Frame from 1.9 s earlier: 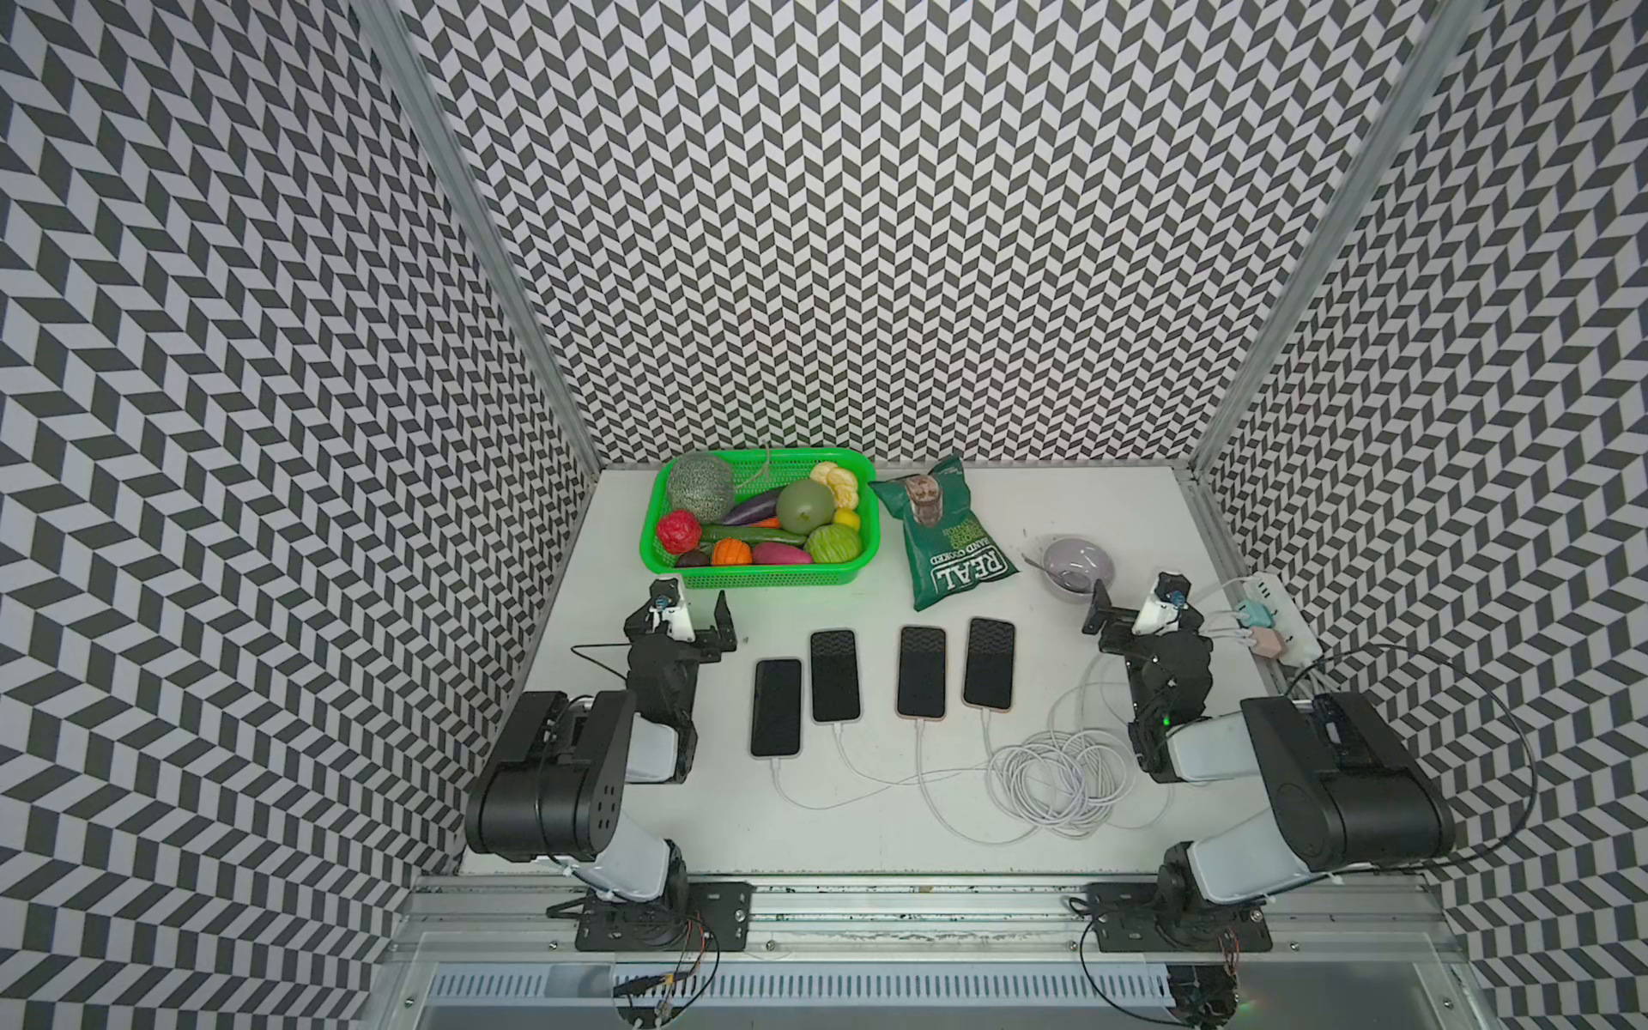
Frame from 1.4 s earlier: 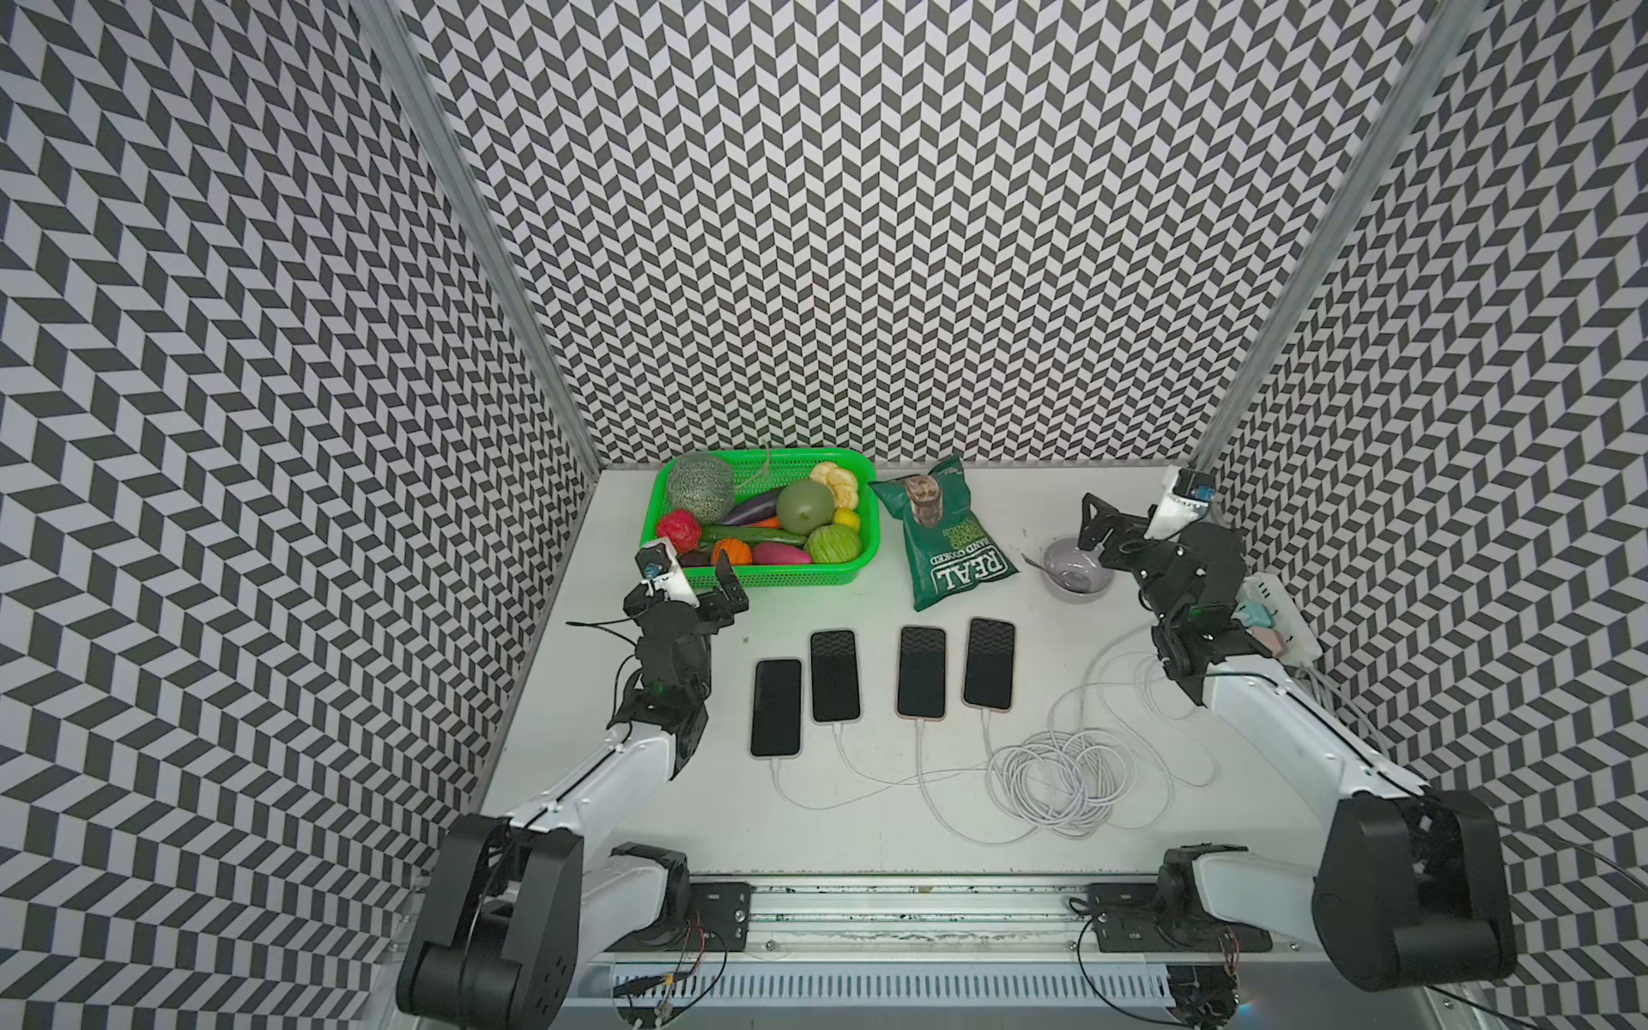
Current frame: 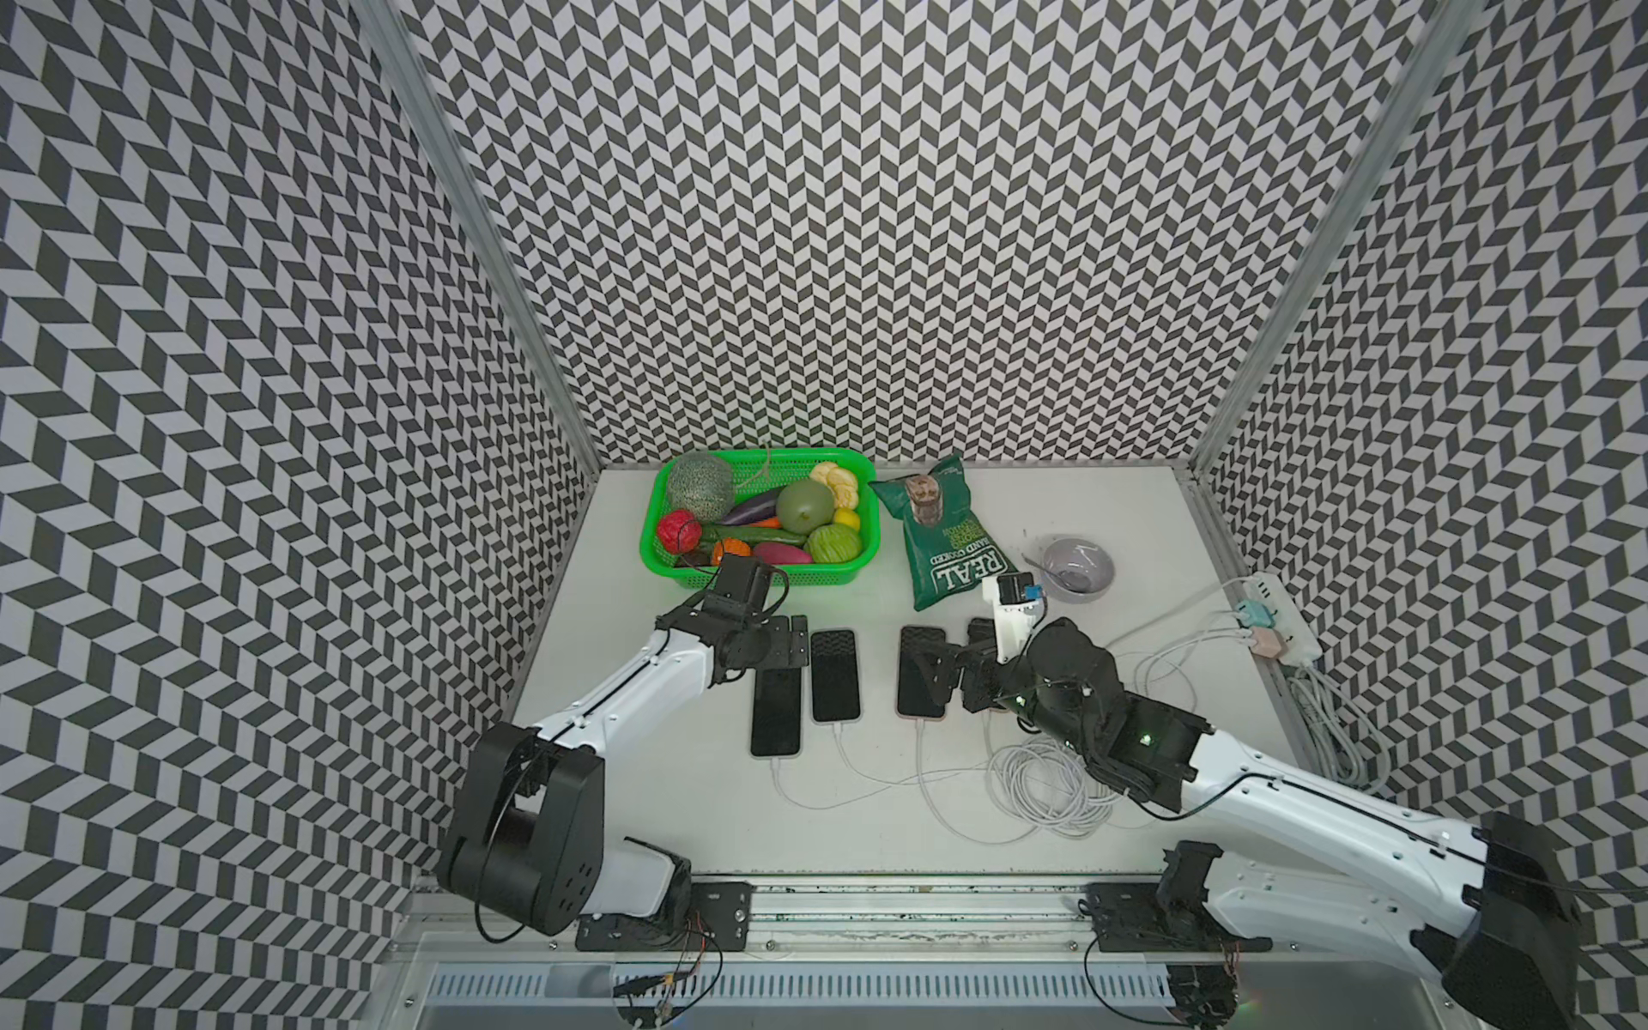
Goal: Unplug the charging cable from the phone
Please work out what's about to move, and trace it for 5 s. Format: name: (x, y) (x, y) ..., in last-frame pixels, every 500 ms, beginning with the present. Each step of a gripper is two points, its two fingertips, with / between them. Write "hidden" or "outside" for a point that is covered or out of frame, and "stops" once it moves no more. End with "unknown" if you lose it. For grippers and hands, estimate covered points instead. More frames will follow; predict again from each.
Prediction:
black smartphone: (775, 706) (775, 706) (775, 706) (777, 706) (774, 704) (769, 697) (776, 692) (782, 689) (788, 685) stops
robot's left gripper: (741, 648)/(803, 644) (742, 672)/(803, 674) (746, 675)/(804, 678) (751, 682)/(809, 688) (758, 681)/(805, 686) (752, 670)/(799, 669) (756, 663)/(803, 663) (757, 662)/(804, 662) (765, 649)/(812, 651) (776, 650)/(825, 655) (783, 644)/(832, 649)
robot's right gripper: (911, 645)/(967, 631) (882, 684)/(938, 663) (881, 684)/(938, 664) (876, 691)/(933, 670) (867, 698)/(923, 676) (833, 742)/(878, 719) (786, 776)/(828, 754) (769, 779)/(807, 760) (768, 781)/(805, 763) (788, 769)/(820, 753) (783, 762)/(809, 752)

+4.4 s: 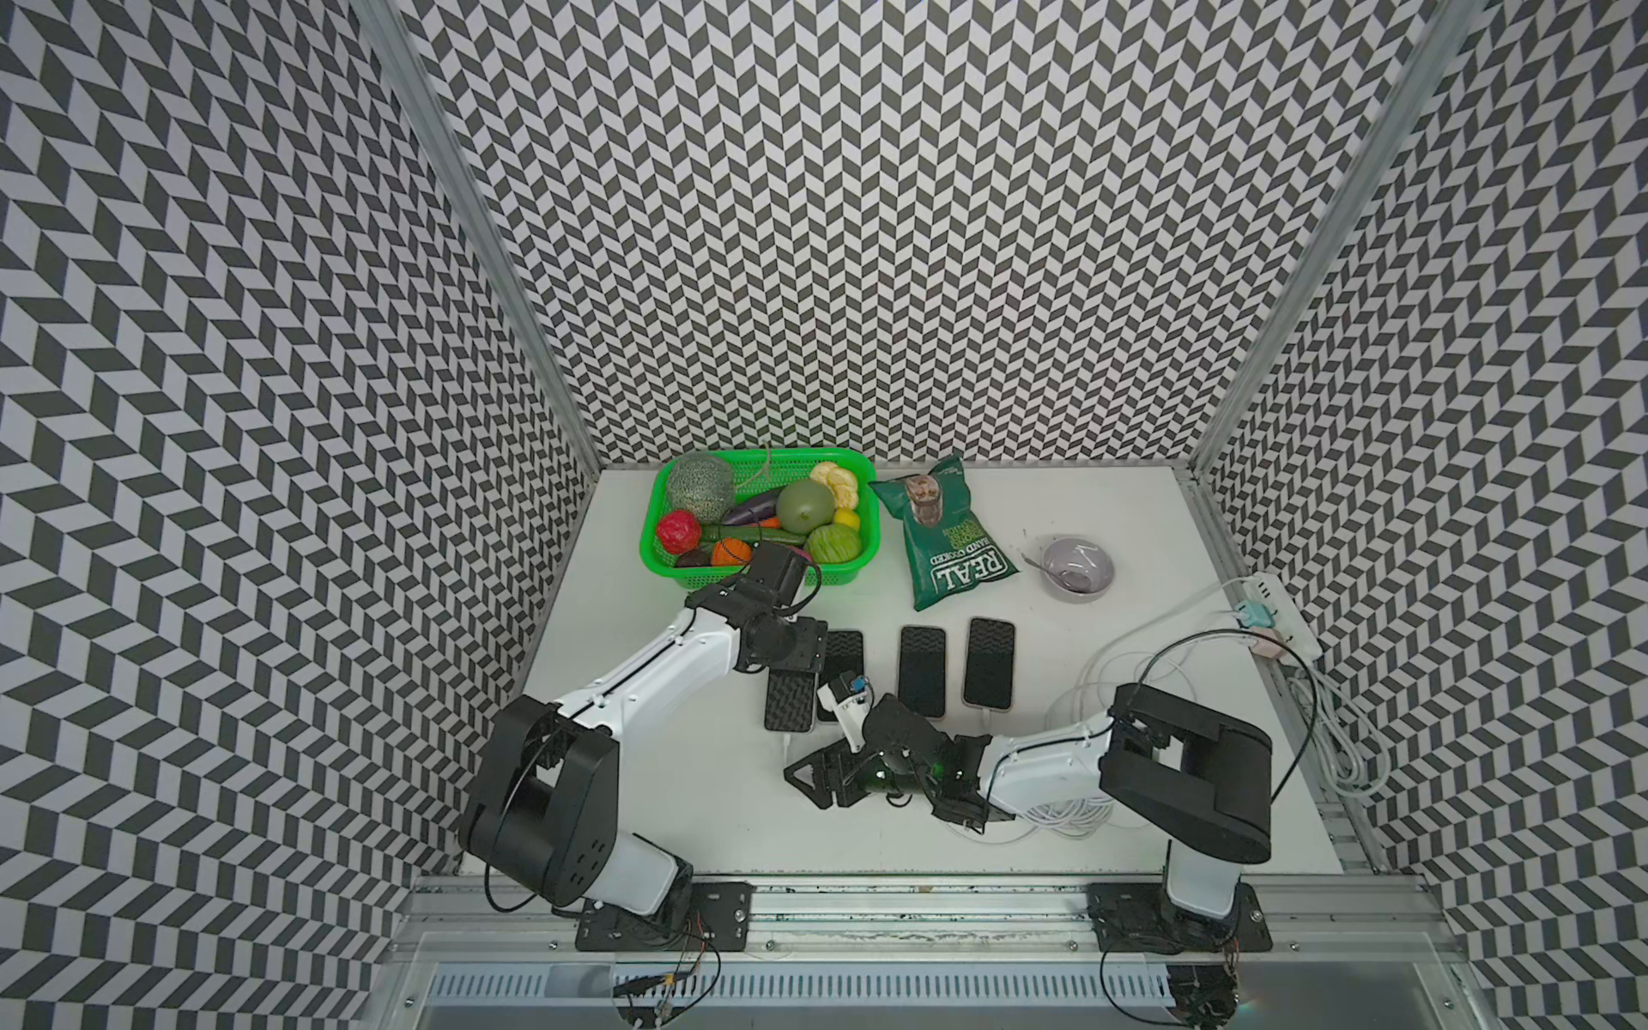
black smartphone: (793, 682) (797, 679) (801, 676) (803, 675) (803, 673) (798, 664) (782, 664) (768, 665) stops
robot's left gripper: (773, 649)/(821, 653) (783, 644)/(832, 648) (784, 642)/(832, 647) (784, 641)/(833, 645) (784, 641)/(833, 646) (778, 628)/(826, 630) (765, 623)/(814, 624) (747, 636)/(794, 638) (735, 643)/(783, 644) (734, 648)/(781, 648) (733, 636)/(794, 635)
robot's right gripper: (785, 773)/(818, 757) (783, 761)/(810, 750) (783, 763)/(803, 757) (781, 759)/(790, 757) (783, 762)/(786, 761) (775, 775)/(777, 774) (763, 780)/(778, 773) (790, 783)/(816, 768) (819, 787)/(854, 753) (859, 769)/(899, 735) (881, 756)/(926, 727)

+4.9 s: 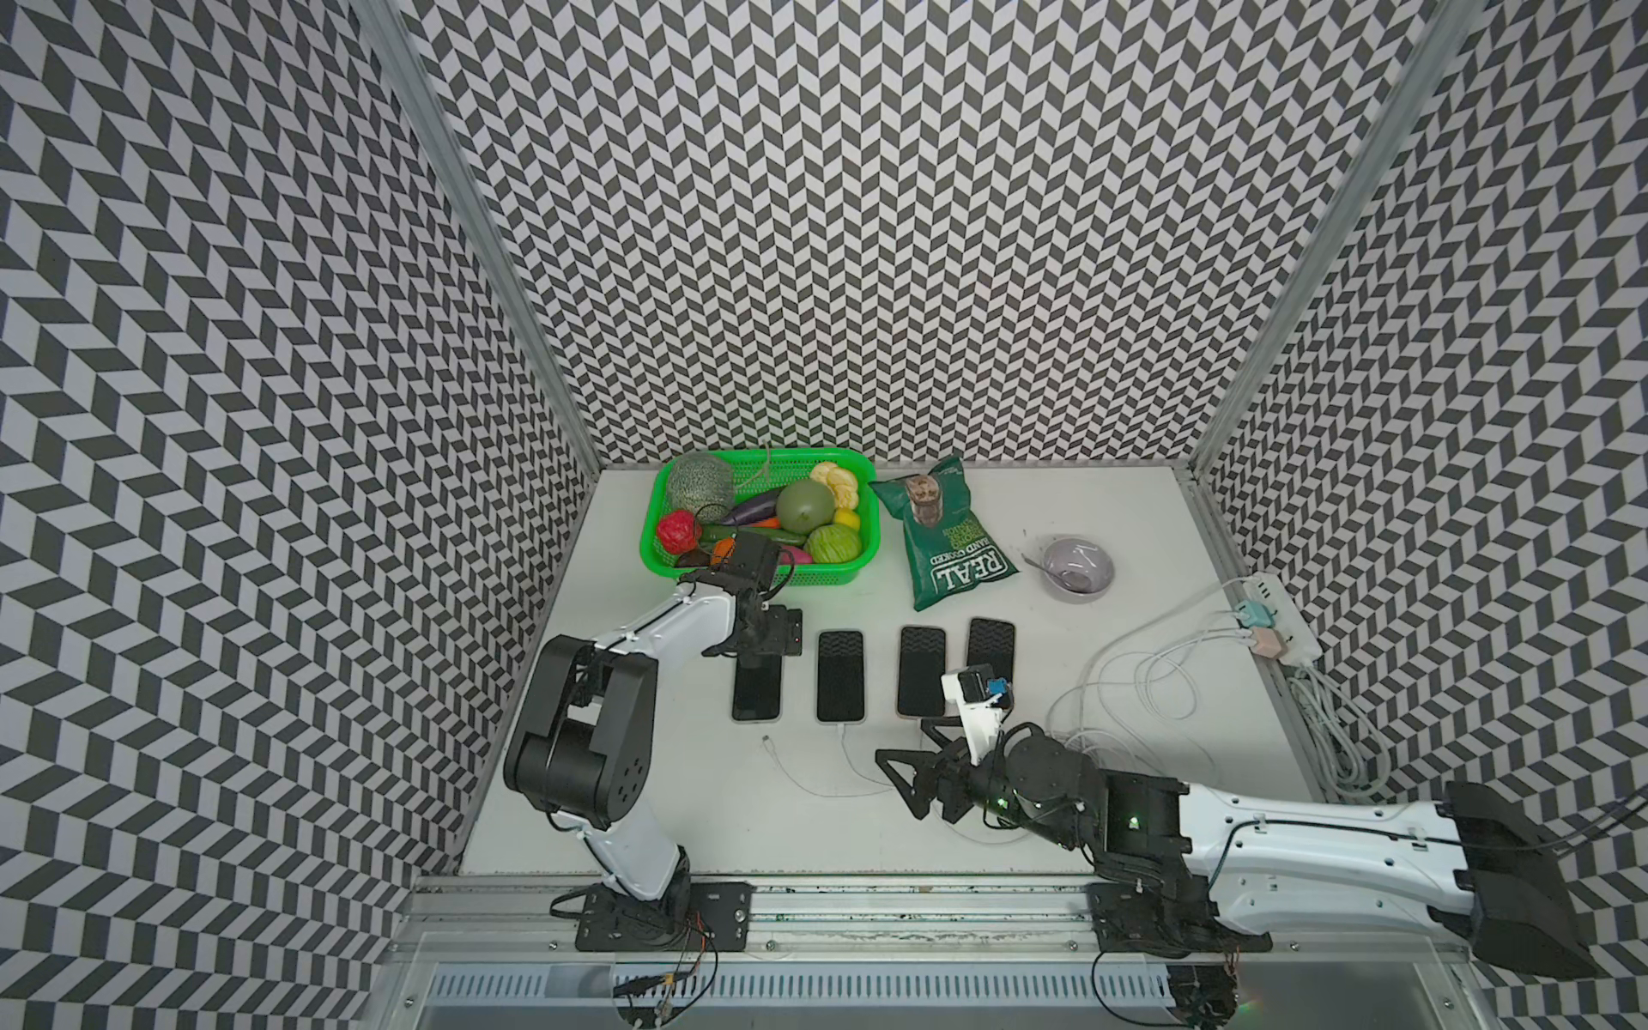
robot's left gripper: (731, 643)/(791, 643) (783, 627)/(843, 633) (808, 653)/(869, 660) (818, 657)/(878, 665) (814, 662)/(874, 671) (819, 663)/(871, 670) (822, 662)/(869, 669) (822, 660)/(869, 667) (820, 652)/(868, 659) stops
robot's right gripper: (877, 756)/(921, 727) (893, 749)/(943, 720) (903, 737)/(954, 711) (899, 742)/(950, 717) (893, 745)/(944, 720) (892, 741)/(942, 717) (891, 737)/(941, 715) (877, 755)/(926, 736) (852, 757)/(892, 742) (844, 748)/(872, 737) (840, 734)/(863, 726)

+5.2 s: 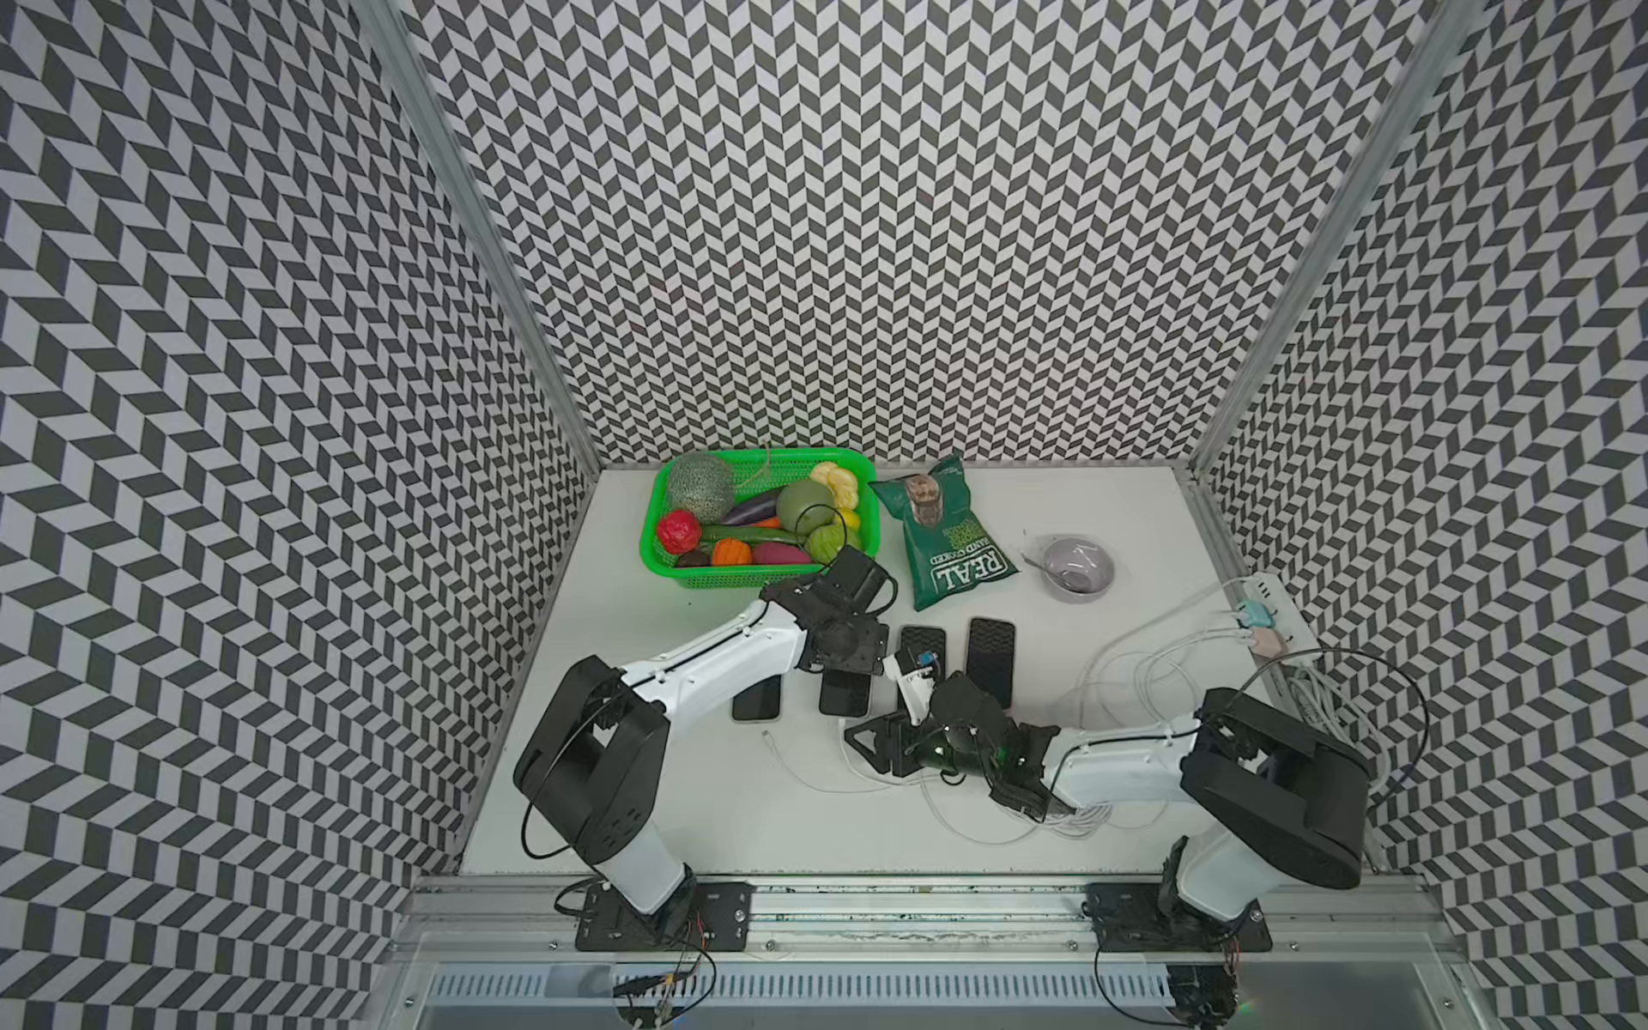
robot's right gripper: (844, 737)/(868, 728) (864, 756)/(891, 749) (852, 750)/(873, 746) (846, 738)/(861, 736) (851, 737)/(857, 736) (851, 739)/(855, 738) (850, 751)/(853, 750) (842, 768)/(851, 766) (832, 782)/(858, 771) (833, 784)/(869, 762) (865, 772)/(909, 744)

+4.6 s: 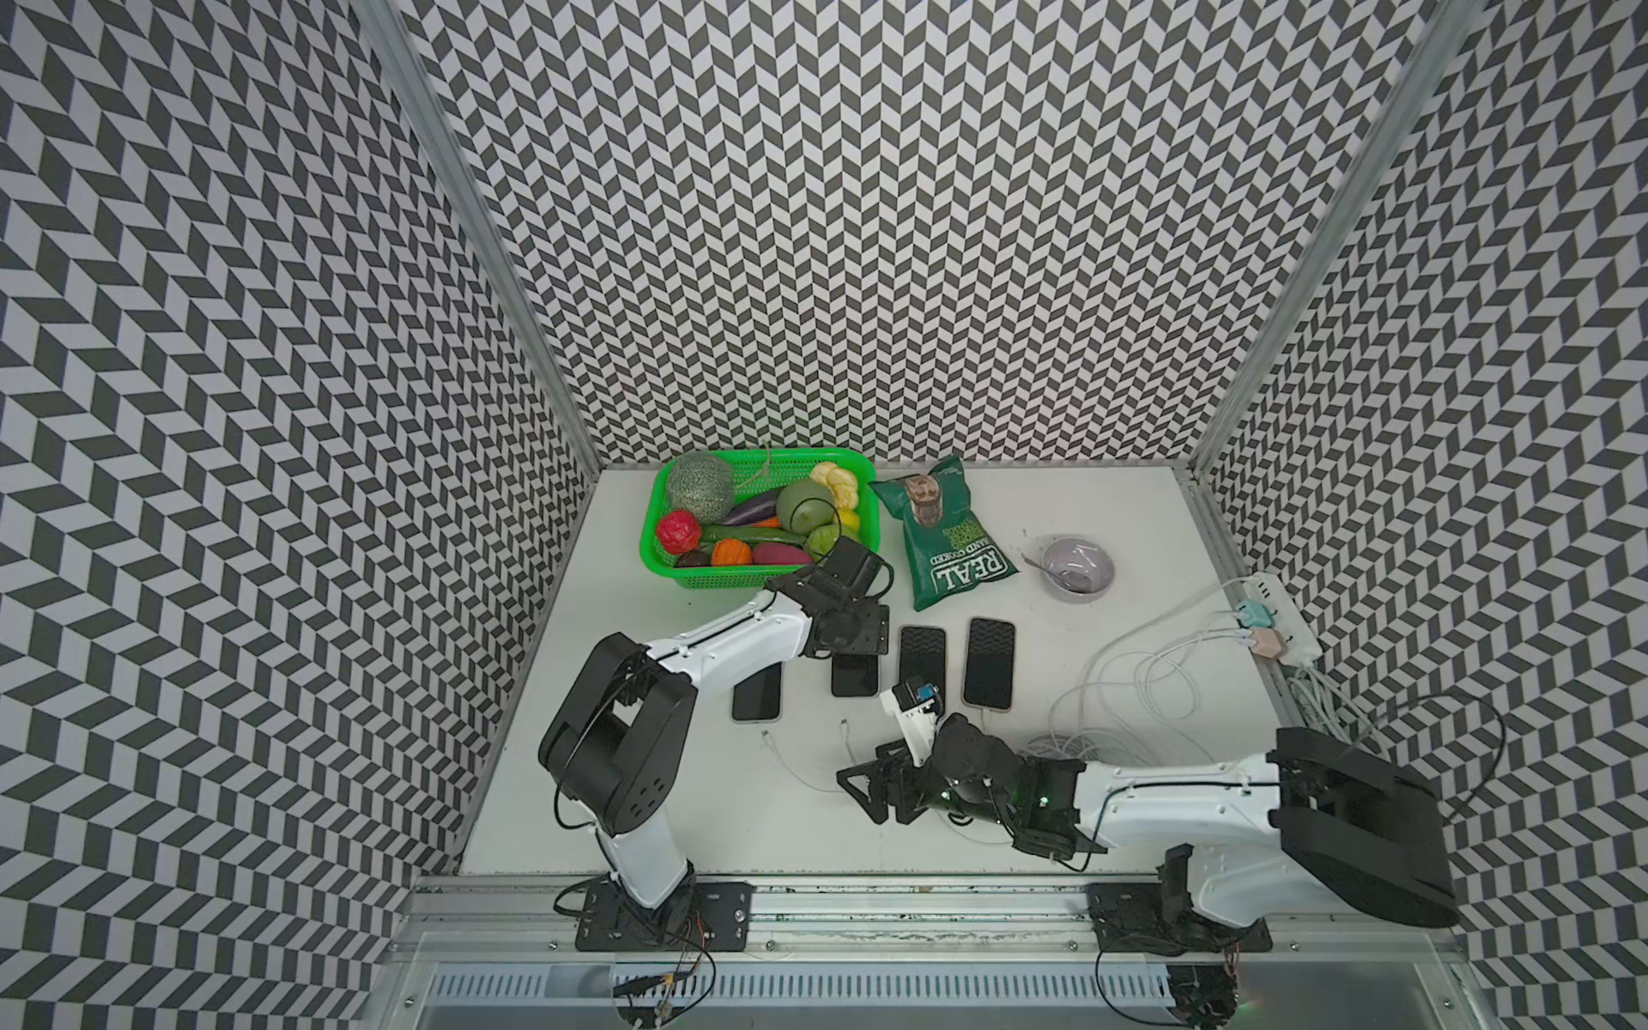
robot's left gripper: (831, 632)/(879, 633) (822, 636)/(870, 637) (815, 640)/(874, 641) (819, 626)/(879, 627) (855, 629)/(917, 635) (893, 638)/(955, 650) (895, 646)/(955, 661) (892, 651)/(950, 666) stops
robot's right gripper: (837, 778)/(876, 755) (870, 772)/(915, 743) (885, 762)/(933, 736) (906, 739)/(955, 718) (933, 720)/(982, 704) (948, 713)/(997, 700) stops

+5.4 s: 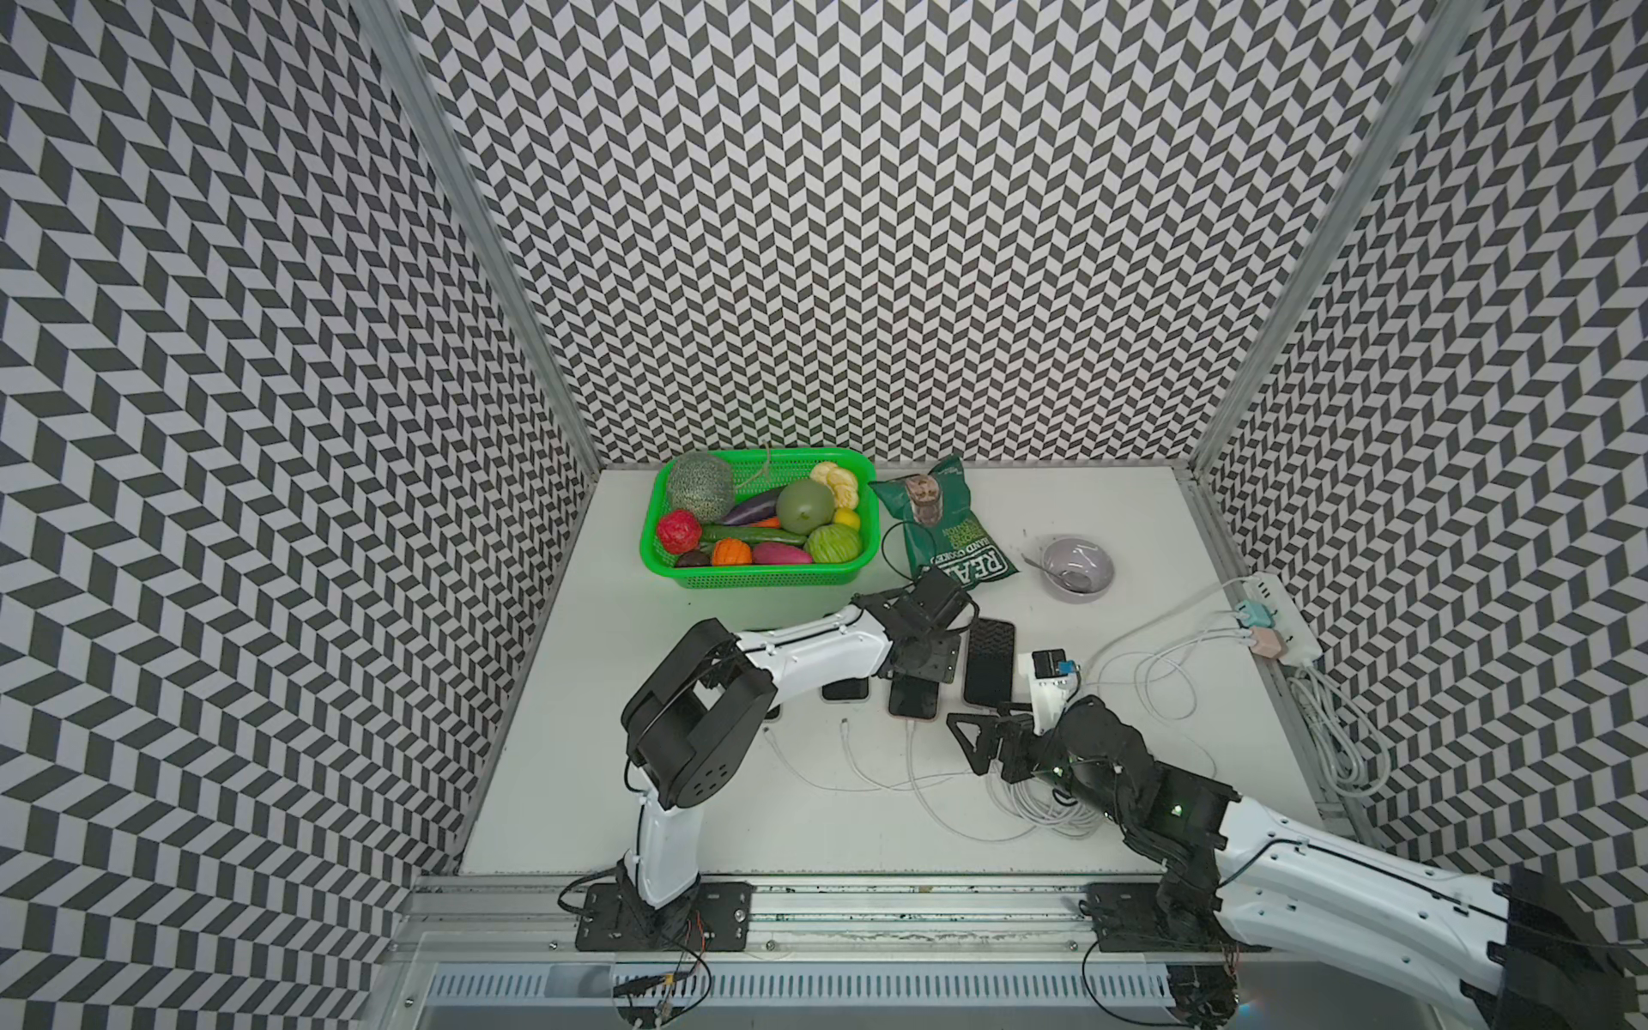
robot's right gripper: (949, 717)/(998, 708) (936, 729)/(982, 718) (927, 738)/(969, 728) (920, 740)/(954, 731) (918, 744)/(945, 736) (917, 742)/(939, 738) (918, 738)/(931, 735) (922, 737)/(925, 737) (930, 750)/(932, 750) (922, 768)/(926, 767) (898, 770)/(919, 762)

